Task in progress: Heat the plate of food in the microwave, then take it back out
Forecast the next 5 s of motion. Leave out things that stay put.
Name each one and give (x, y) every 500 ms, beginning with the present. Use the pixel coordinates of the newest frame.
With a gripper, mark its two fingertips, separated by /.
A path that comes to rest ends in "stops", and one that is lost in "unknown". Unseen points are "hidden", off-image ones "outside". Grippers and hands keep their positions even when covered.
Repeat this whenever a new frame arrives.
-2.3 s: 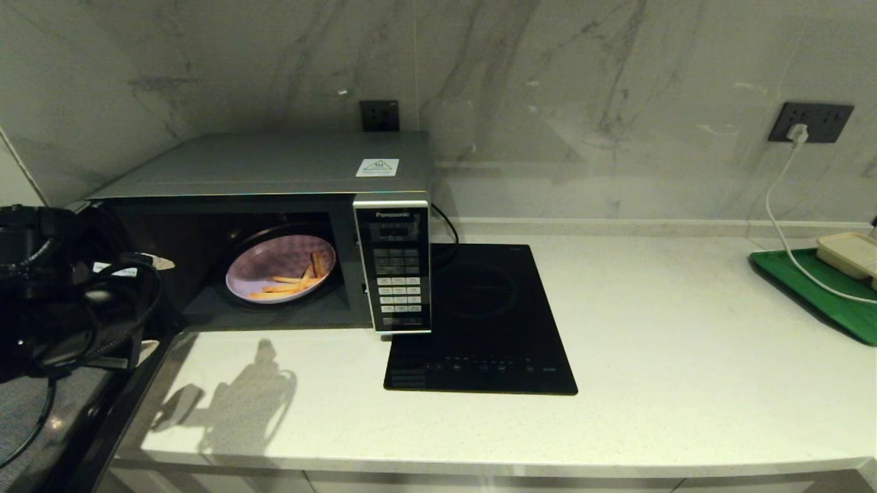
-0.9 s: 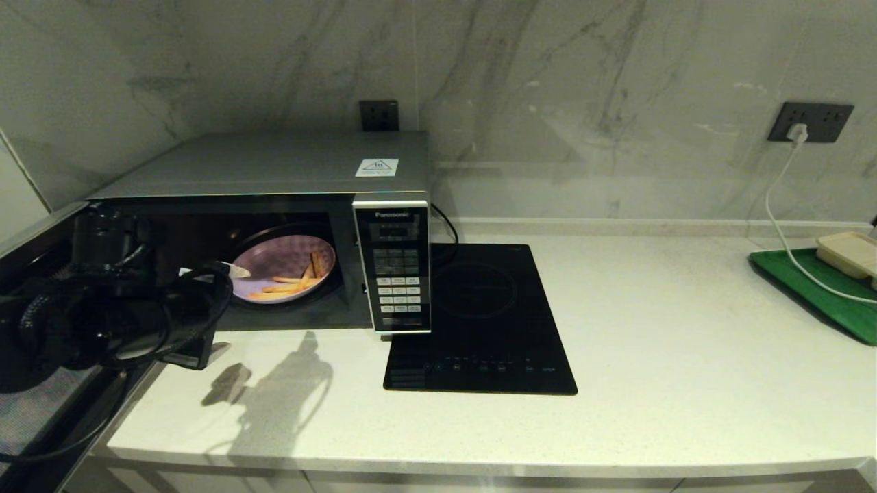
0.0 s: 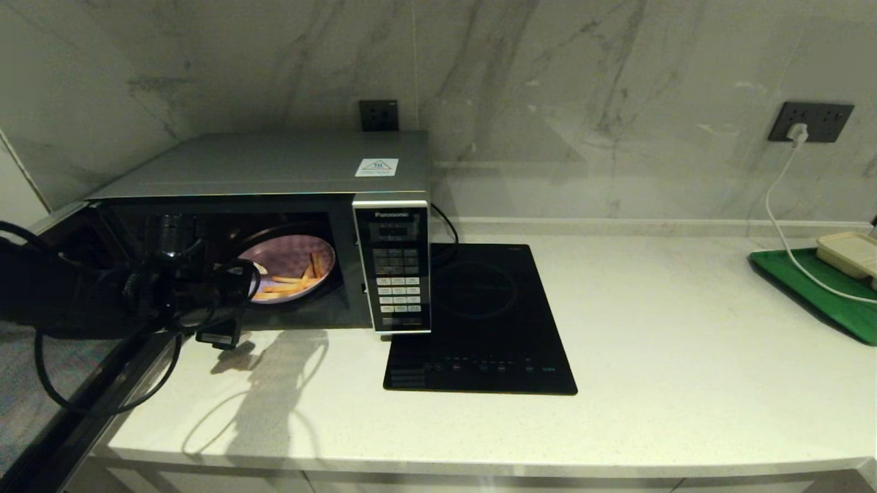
robot's left gripper: (252, 331)/(266, 270) (252, 335)/(266, 276) (252, 342)/(267, 283) (253, 348)/(268, 289) (253, 349)/(269, 291) (252, 355)/(268, 296) (255, 340)/(266, 303) (260, 321)/(261, 319) (261, 320)/(262, 317) (263, 302)/(264, 300) (260, 315)/(261, 312)

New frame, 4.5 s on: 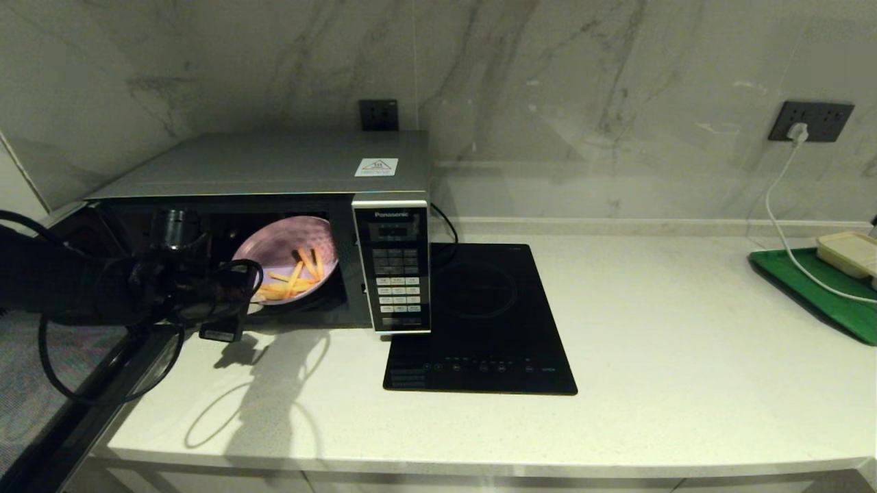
purple plate of fries: (285, 260) (285, 276) (278, 282) (272, 296) (273, 312) (276, 328) (295, 347) (327, 368) (359, 389) (403, 390) (449, 389)
robot's left gripper: (263, 301)/(264, 299) (259, 317)/(260, 314) (243, 325)/(244, 322) (231, 347)/(232, 345) (227, 370)/(229, 367) (226, 378)/(228, 375) (226, 384)/(228, 381) (245, 405)/(247, 402) (289, 431)/(292, 428) (336, 421)/(339, 419) (389, 407)/(392, 405)

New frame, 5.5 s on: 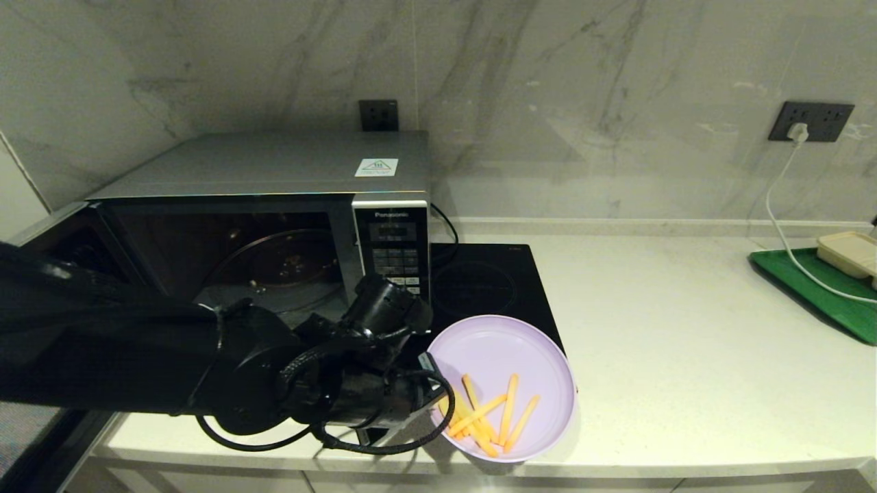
purple plate of fries: (499, 388) (509, 375) (517, 368) (532, 367) (534, 371) (537, 375) (539, 379) stops
robot's left gripper: (431, 404)/(433, 403) (446, 388)/(448, 387) (458, 380)/(460, 379) (471, 381)/(474, 380) (474, 383)/(476, 382) (469, 390)/(482, 382) (454, 398)/(495, 373) (424, 400)/(481, 365) (397, 358)/(465, 319) (328, 299)/(403, 278) (250, 246)/(339, 242)

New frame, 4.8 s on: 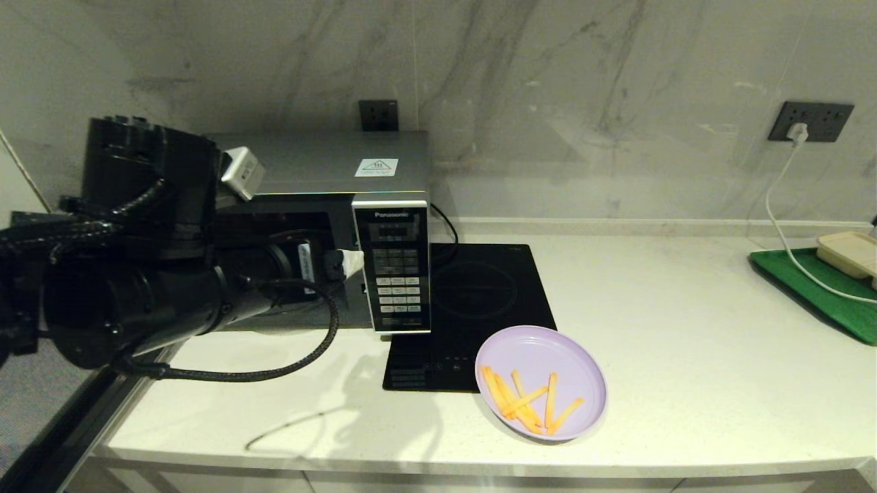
silver-framed microwave door: (52, 351) (52, 351) (52, 351) (52, 351) (52, 351) (52, 351) (52, 351) (52, 351) (52, 351) (63, 355) (77, 360)
robot's left gripper: (281, 268)/(363, 258) (190, 188)/(290, 191) (85, 135)/(152, 138) outside outside outside outside outside outside outside outside

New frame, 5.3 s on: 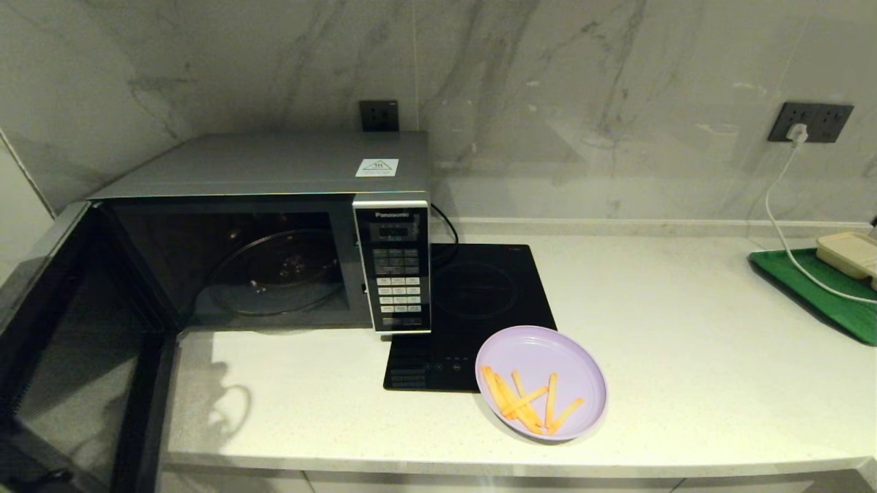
silver-framed microwave door: (85, 363) (160, 345) (212, 309) (223, 296) (225, 287) (225, 277) stops
robot's left gripper: outside (109, 272)/(112, 270) (201, 287)/(203, 285) (275, 288)/(277, 286) (321, 272)/(323, 271) (330, 259)/(332, 258) (329, 246)/(331, 245) (329, 238)/(330, 237) (331, 228)/(333, 227) (326, 224)/(328, 223) (213, 126)/(215, 125)

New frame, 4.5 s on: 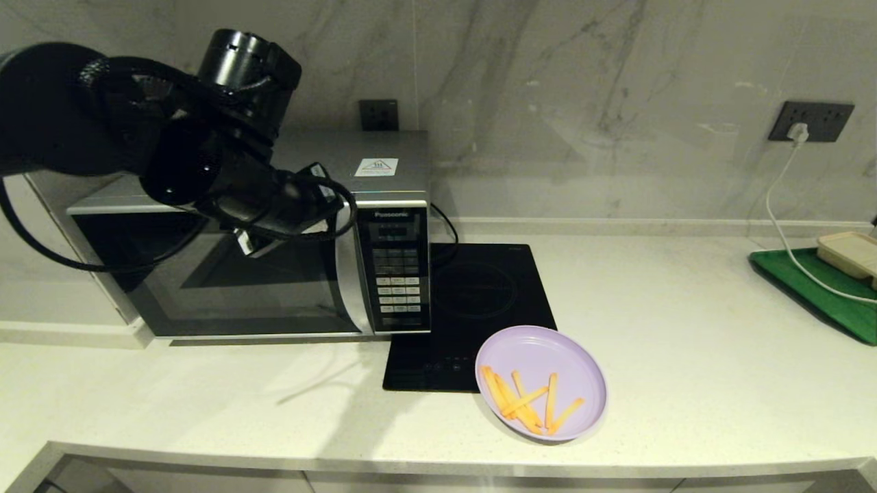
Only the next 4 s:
robot's left gripper: (323, 223)/(324, 222) (199, 113)/(202, 112) outside outside outside outside stops

